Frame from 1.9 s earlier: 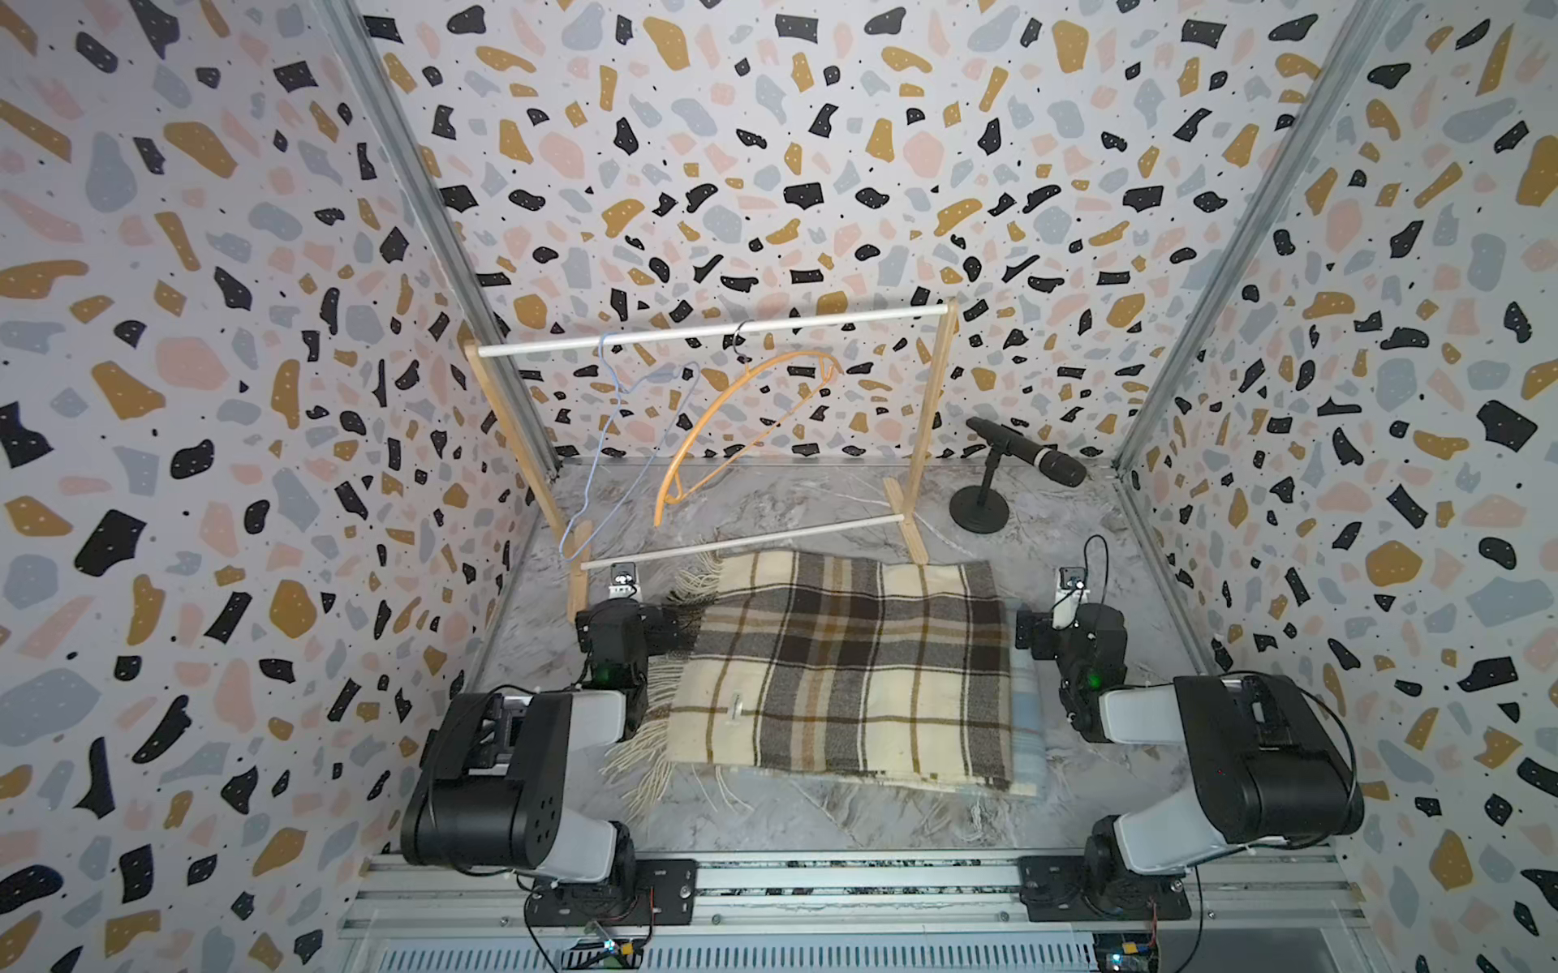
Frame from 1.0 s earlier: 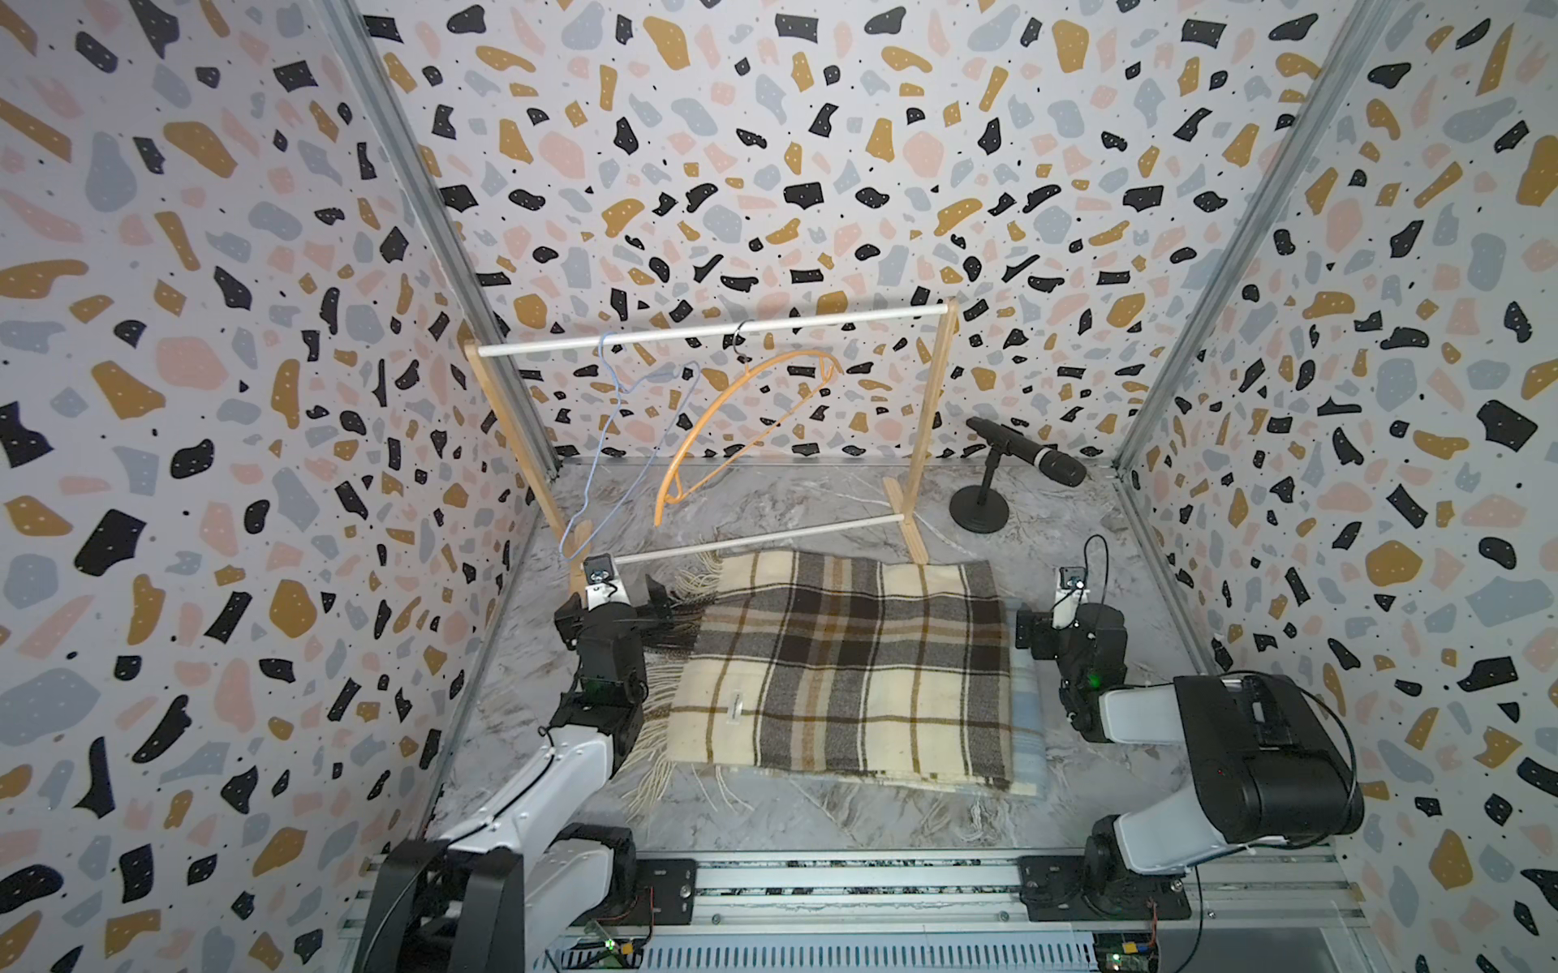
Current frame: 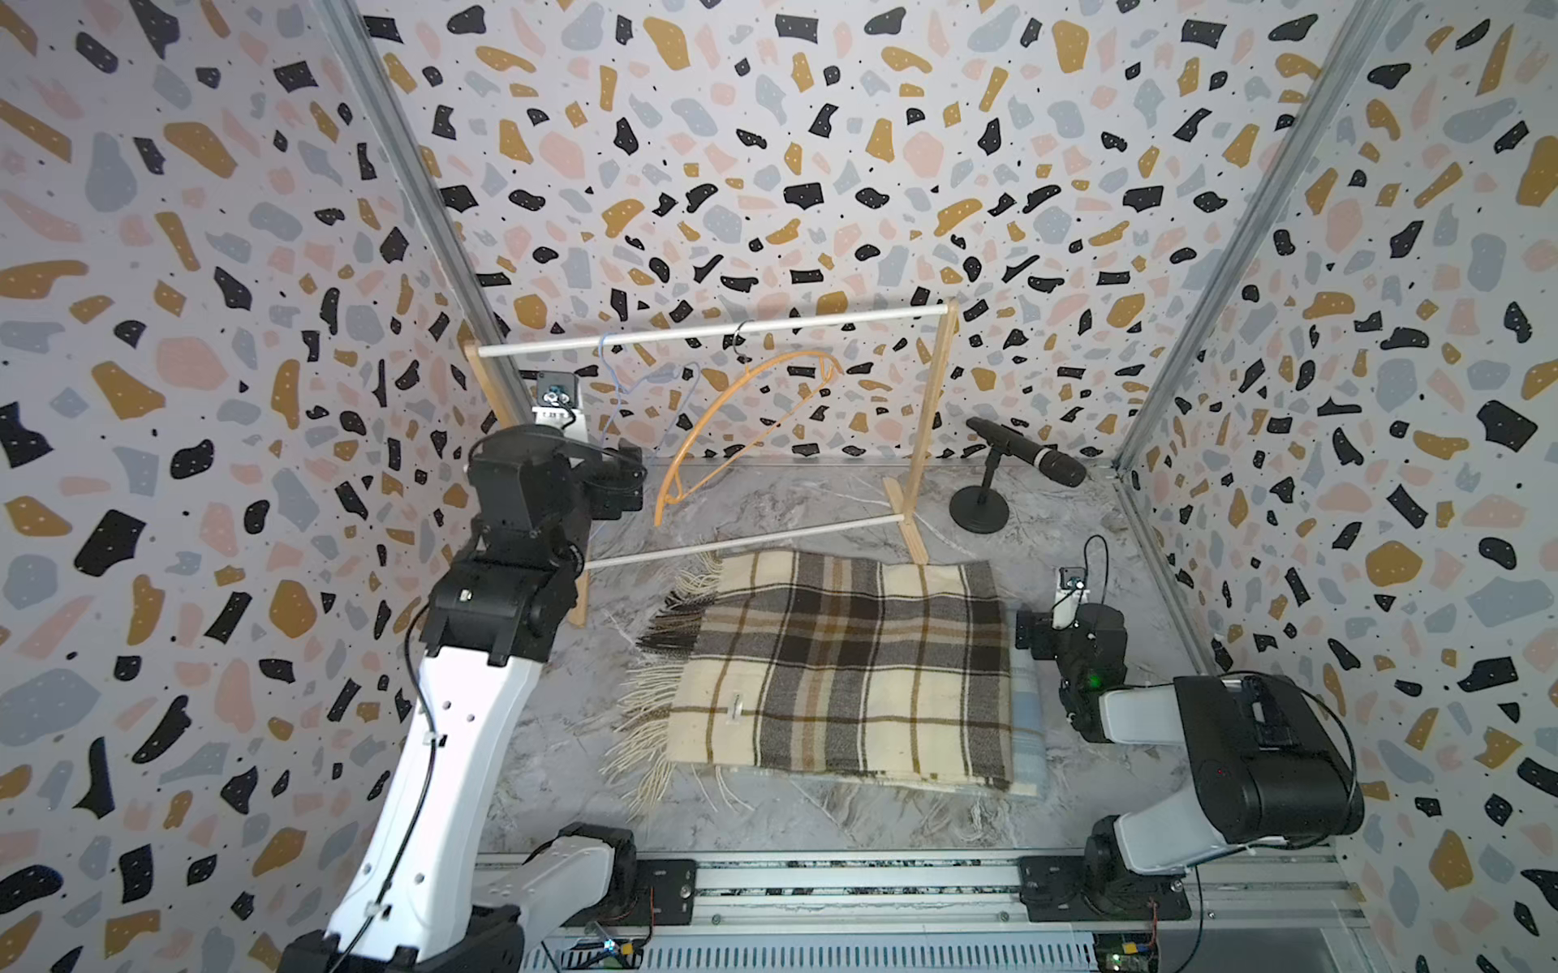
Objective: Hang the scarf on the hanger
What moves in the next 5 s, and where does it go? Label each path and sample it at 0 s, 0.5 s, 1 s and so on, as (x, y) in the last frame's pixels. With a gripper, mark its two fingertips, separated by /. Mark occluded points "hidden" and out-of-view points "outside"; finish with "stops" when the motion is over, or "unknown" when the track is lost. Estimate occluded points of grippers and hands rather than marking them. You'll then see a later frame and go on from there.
light blue wire hanger: (618, 443) (618, 443) (618, 443) (618, 443) (616, 444) (612, 445) (608, 447) (600, 482) (595, 546) (615, 510) (738, 541)
robot's left gripper: (529, 441)/(620, 445) (538, 407)/(619, 416) (587, 419)/(643, 425) (619, 426)/(640, 428) (629, 423)/(637, 424) (626, 434)/(644, 436) (630, 430)/(633, 430) (615, 451)/(618, 451) (599, 541)/(602, 541) (606, 521)/(609, 521) (732, 515)/(734, 516)
robot's right gripper: (1024, 606)/(1086, 607) (1039, 581)/(1104, 585) (1022, 555)/(1076, 563) (1013, 567)/(1060, 571) (1013, 568)/(1061, 572) (1013, 568)/(1061, 572) (1013, 568)/(1061, 572) (1013, 568)/(1061, 572) (1011, 562)/(1054, 569) (1015, 538)/(1040, 549) (1001, 513)/(1003, 525)

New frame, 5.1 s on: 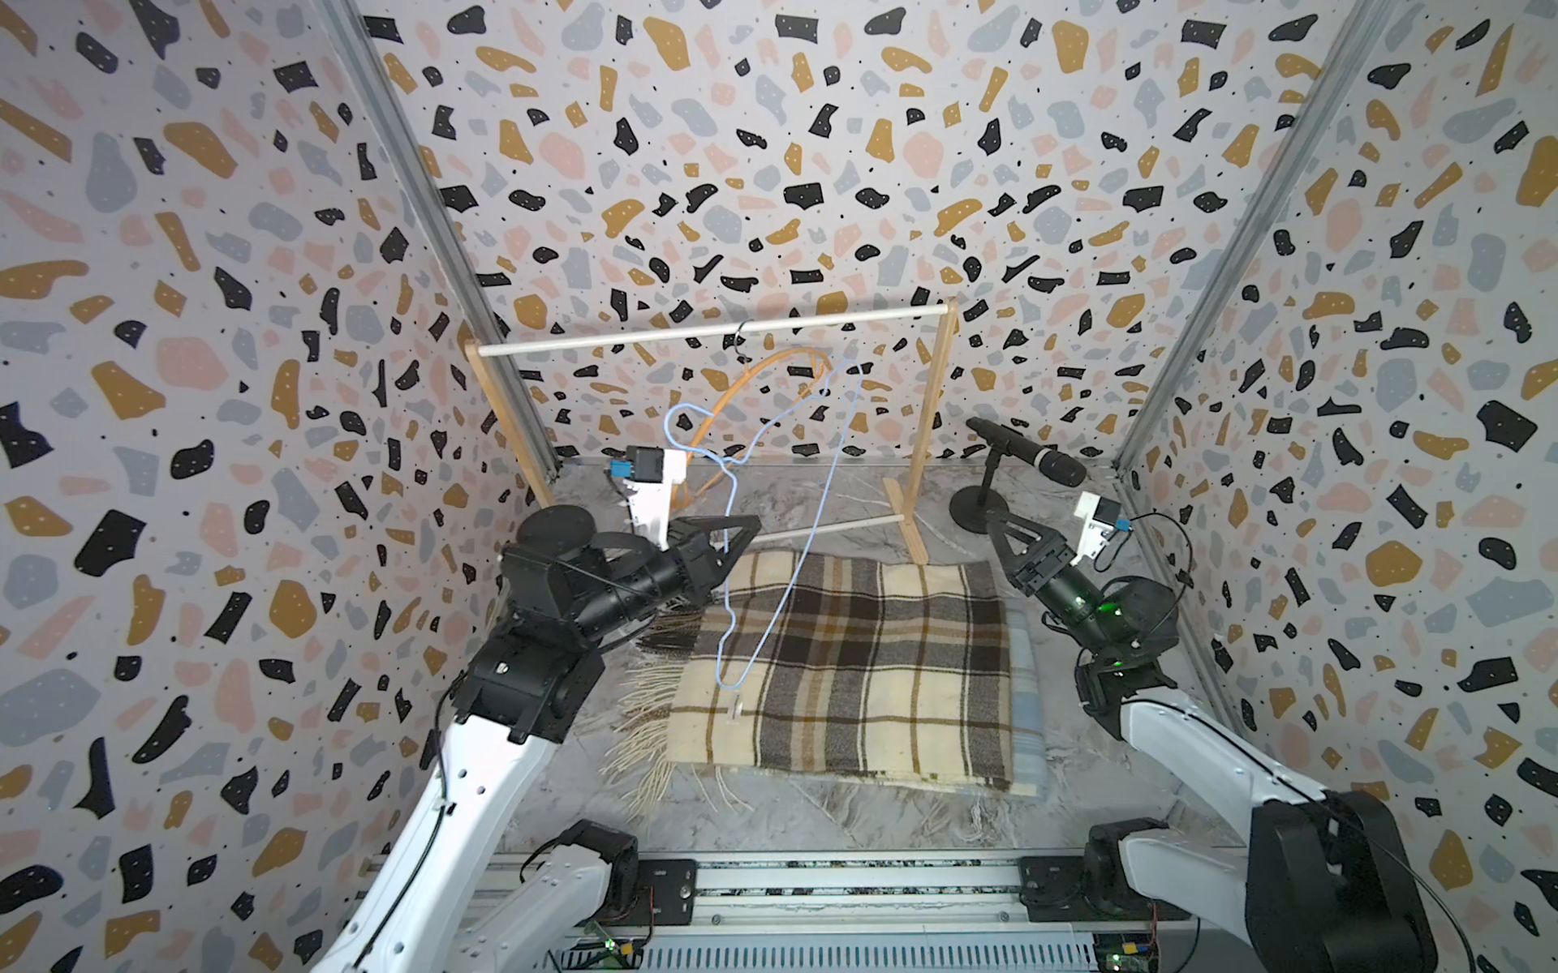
light blue wire hanger: (757, 547) (835, 511) (852, 513) (851, 516) (845, 528) (823, 582) (814, 638) (817, 662) stops
brown and cream plaid scarf: (828, 671) (828, 671) (828, 671) (828, 671) (828, 671) (828, 671) (828, 671) (828, 671) (828, 671) (812, 670) (792, 668)
robot's left gripper: (754, 520)/(756, 521) (825, 526)/(826, 527) (844, 527)/(846, 527) (828, 521)/(839, 524) (828, 520)/(830, 521) (806, 567)/(808, 567) (798, 629)/(799, 629) (801, 629)/(802, 629) (805, 639)/(807, 639) stops
robot's right gripper: (993, 510)/(991, 523) (937, 495)/(924, 506) (907, 499)/(901, 504) (906, 501)/(905, 501) (904, 507)/(903, 508) (930, 524)/(931, 531) (966, 592)/(1007, 608) (980, 643)/(1029, 663) (964, 656)/(998, 679) (953, 648)/(956, 652) (862, 638)/(863, 640)

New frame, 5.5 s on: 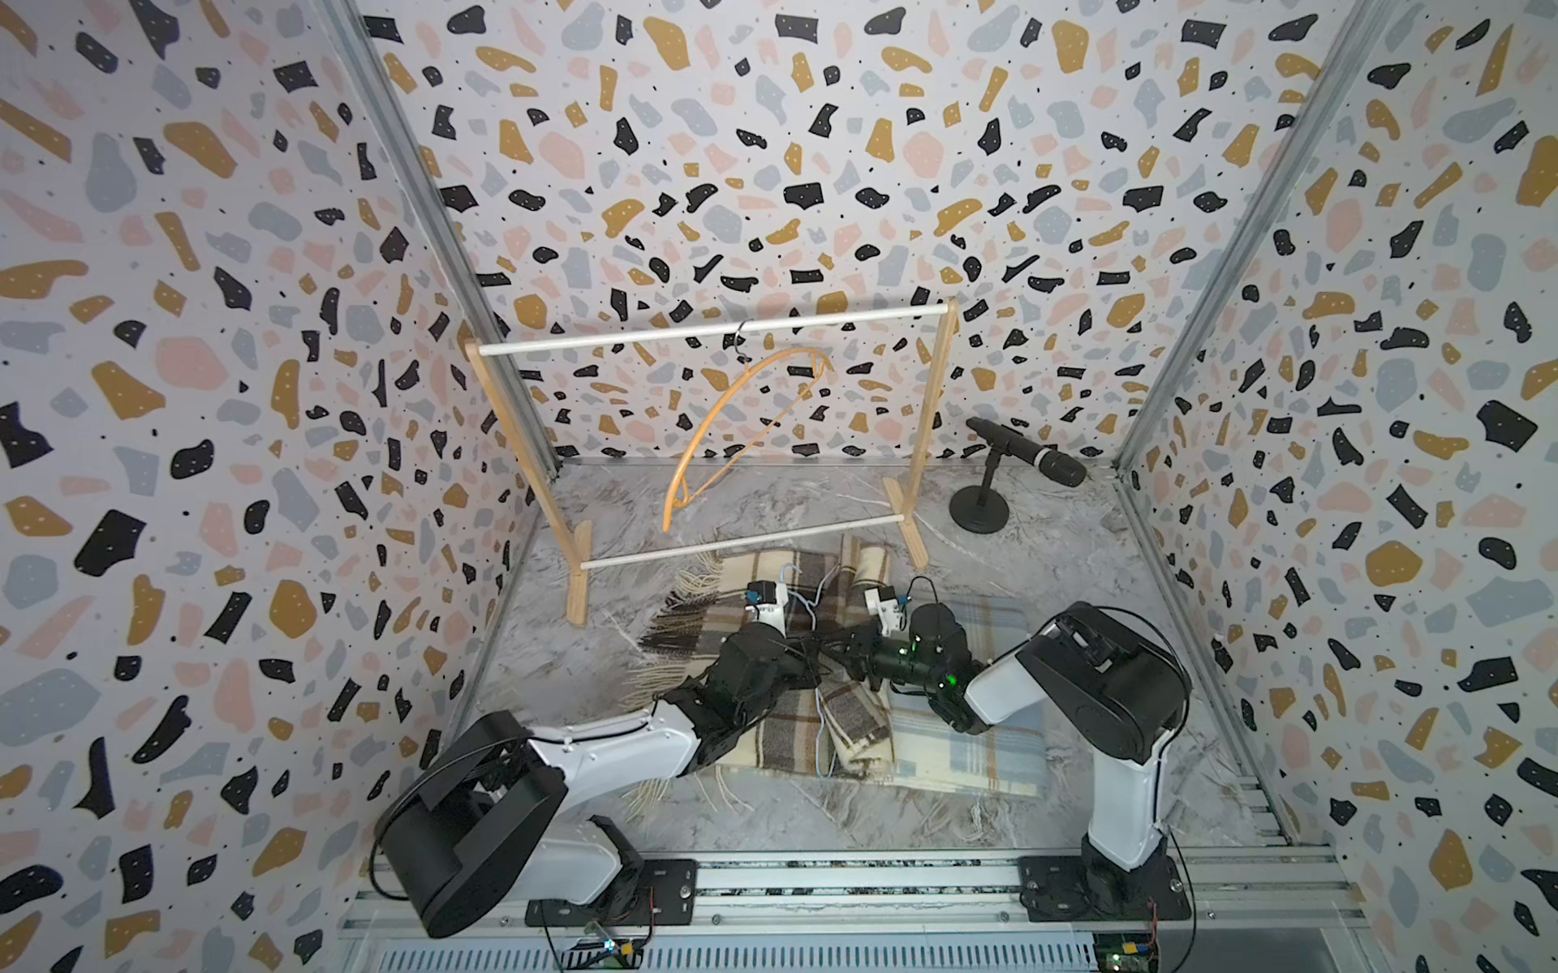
robot's left gripper: (819, 637)/(821, 637) (827, 636)/(829, 636) (823, 638)/(825, 638) (824, 641)/(826, 641) (827, 642)/(829, 642) (792, 632)/(832, 637) (756, 637)/(800, 631) (809, 655)/(841, 649) (818, 636)/(820, 636) (743, 618)/(745, 618) (704, 618)/(707, 617)
robot's right gripper: (814, 644)/(814, 646) (799, 645)/(807, 653) (830, 622)/(849, 632) (817, 588)/(830, 603) (820, 595)/(823, 598) (824, 596)/(826, 598) (827, 596)/(828, 598) (827, 596)/(828, 598) (826, 592)/(827, 594) (821, 580)/(822, 582) (833, 597)/(834, 599)

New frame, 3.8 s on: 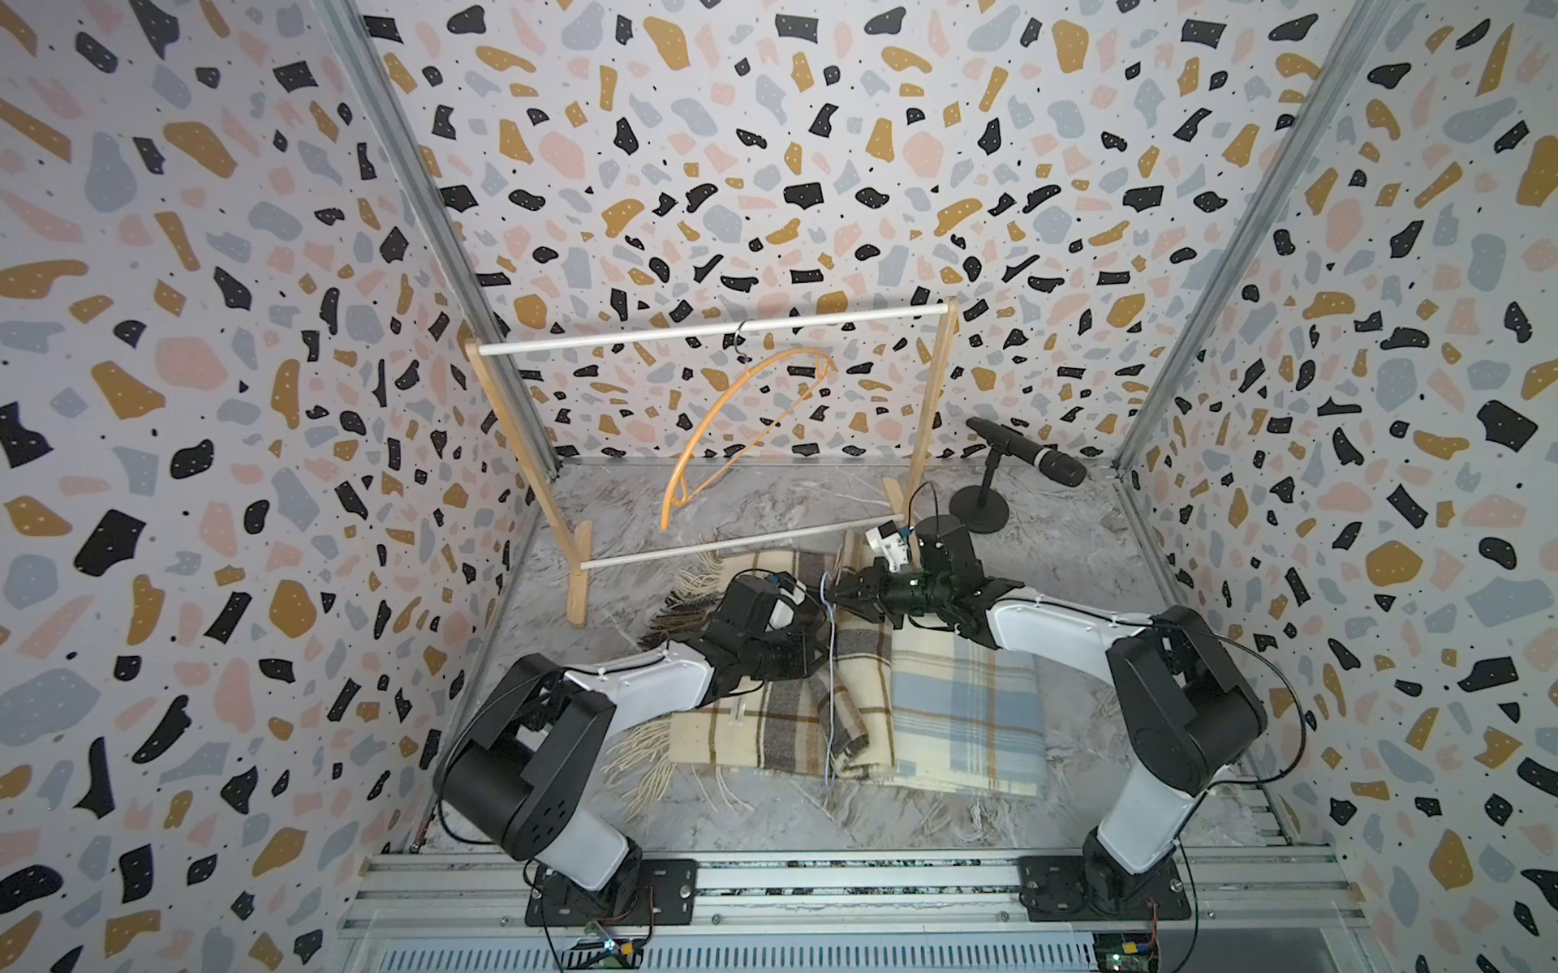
light blue wire hanger: (830, 664) (830, 659) (830, 654) (830, 649) (830, 649) (830, 649) (830, 649) (830, 649) (829, 649) (817, 648) (791, 645)
brown and cream plaid scarf: (769, 667) (760, 662) (750, 658) (741, 653) (734, 654) stops
robot's left gripper: (823, 656)/(829, 656) (774, 609)/(777, 609) (714, 620)/(716, 620) (690, 607)/(692, 607) (671, 623)/(673, 622) (640, 636)/(664, 633) (630, 614)/(666, 609) (749, 668)/(786, 674) (817, 669)/(848, 676) (849, 669)/(851, 670) (837, 660)/(839, 661)
robot's right gripper: (827, 595)/(829, 597) (821, 579)/(822, 580) (827, 592)/(829, 593) (839, 601)/(841, 602) (841, 603)/(843, 605) (839, 602)/(840, 604) (839, 601)/(840, 603) (838, 601)/(840, 603) (839, 601)/(840, 603) (840, 599)/(841, 600) (854, 585)/(867, 597)

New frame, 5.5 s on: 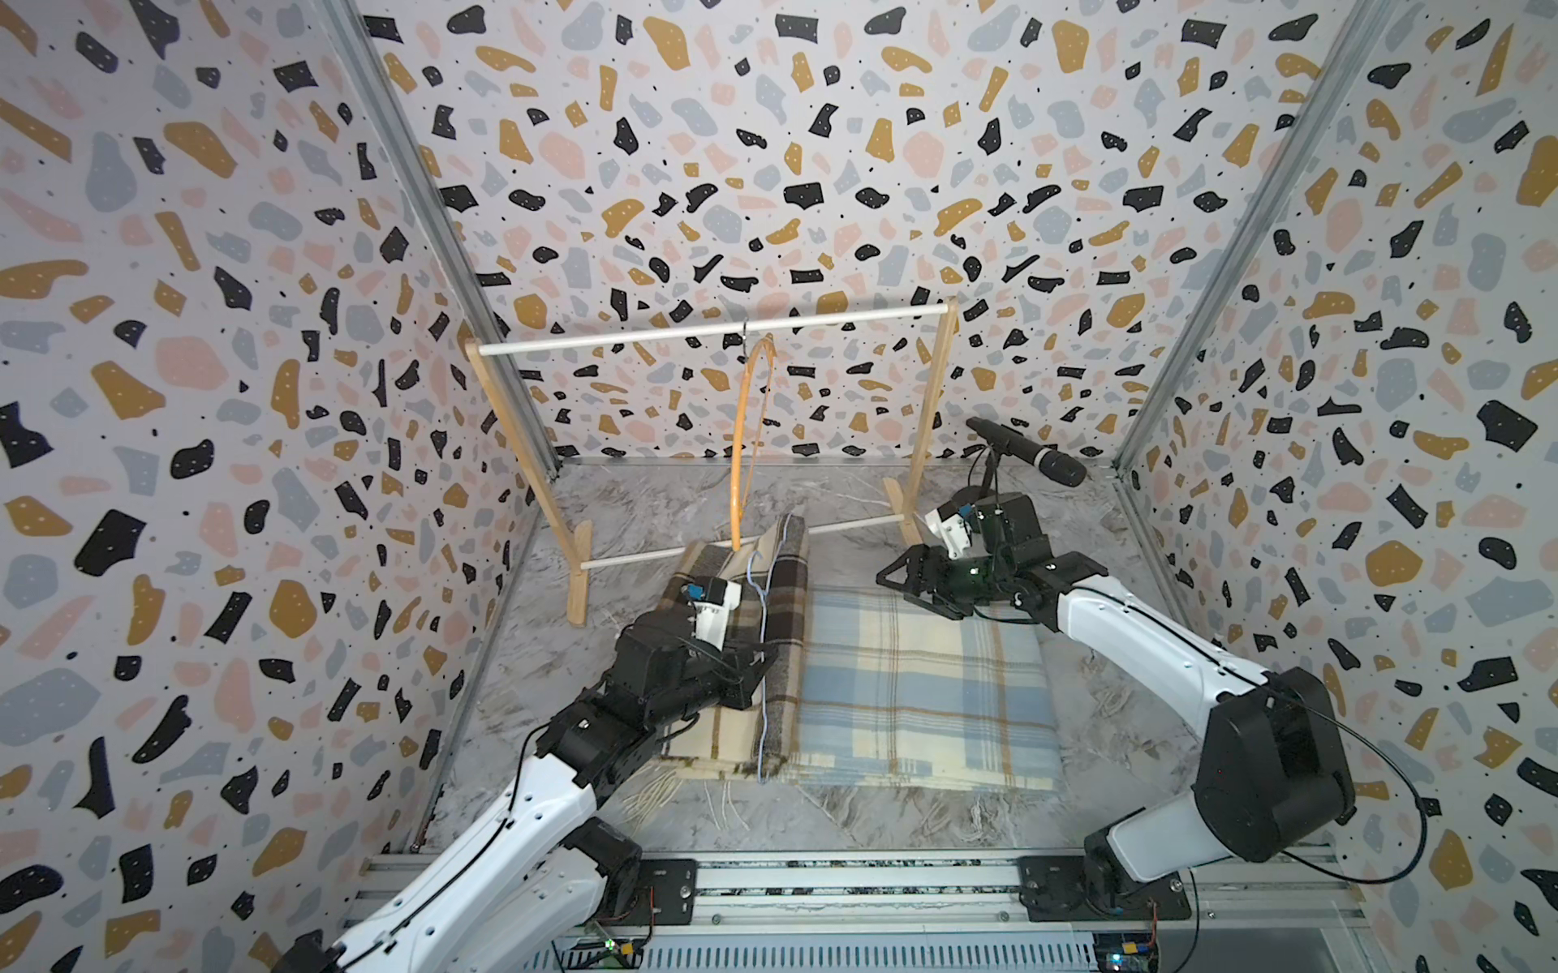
light blue wire hanger: (764, 642) (723, 642) (676, 572) (631, 489) (614, 463) (600, 449) stops
brown and cream plaid scarf: (725, 657) (716, 654) (692, 603) (669, 545) (651, 527) stops
robot's left gripper: (773, 650)/(774, 650) (727, 650)/(729, 649) (689, 570)/(691, 570) (651, 480)/(653, 479) (628, 441)/(630, 440) (610, 427)/(611, 426) (605, 441)/(608, 440) (562, 441)/(597, 434) (609, 531)/(649, 519) (651, 592)/(679, 575) (656, 593)/(682, 576)
robot's right gripper: (876, 578)/(904, 596) (881, 576)/(915, 595) (896, 573)/(933, 594) (904, 572)/(941, 592) (907, 570)/(944, 591) (908, 571)/(945, 591) (909, 575)/(946, 596) (914, 563)/(953, 579) (872, 488)/(908, 494) (802, 462)/(830, 466) (768, 472)/(779, 476)

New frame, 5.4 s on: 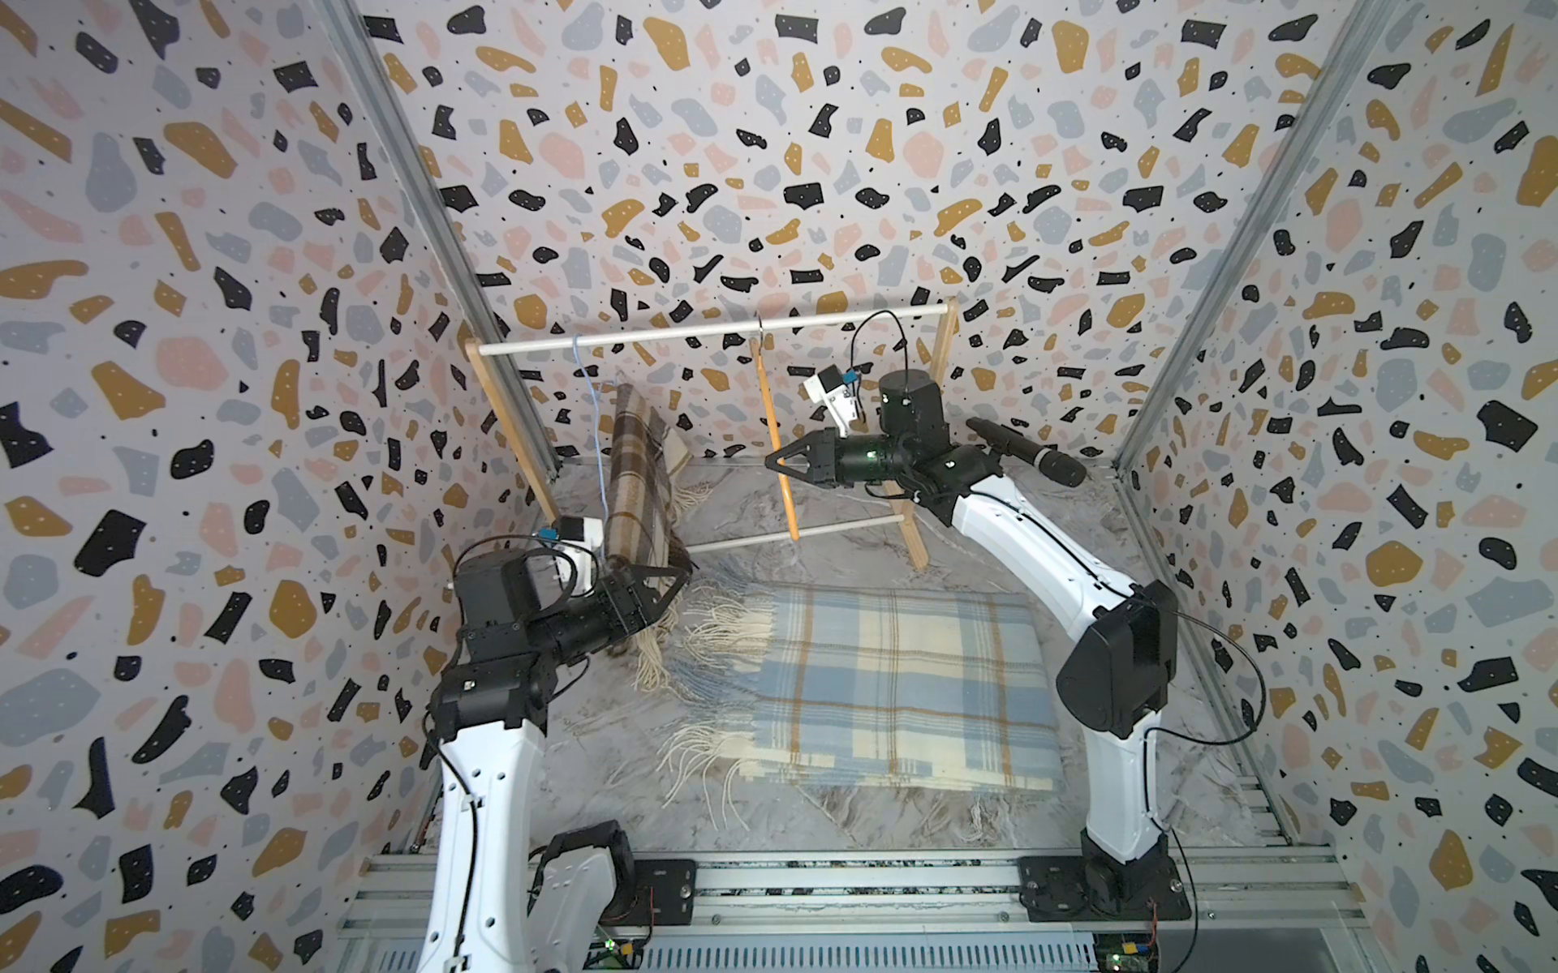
curved wooden hanger: (774, 431) (779, 423) (818, 478) (858, 532) (881, 569) (880, 581) (880, 590) (878, 587) (840, 596) (819, 622) (806, 637)
robot's left gripper: (658, 591)/(684, 575) (659, 586)/(685, 571) (659, 583)/(686, 568) (678, 569)/(708, 559) (753, 580)/(788, 576) (797, 550)/(831, 548) (815, 547)/(833, 546) (826, 546)/(827, 546) (795, 545)/(796, 546) (758, 569)/(759, 569) (758, 615)/(759, 615)
robot's right gripper: (766, 461)/(768, 461) (766, 453)/(769, 454) (776, 454)/(778, 454) (827, 559)/(830, 558) (872, 634)/(876, 633) (862, 656)/(865, 653) (866, 664)/(870, 661) (868, 666)/(872, 663) (862, 668)/(899, 623) (946, 608)/(996, 588) (1034, 612)/(1092, 636)

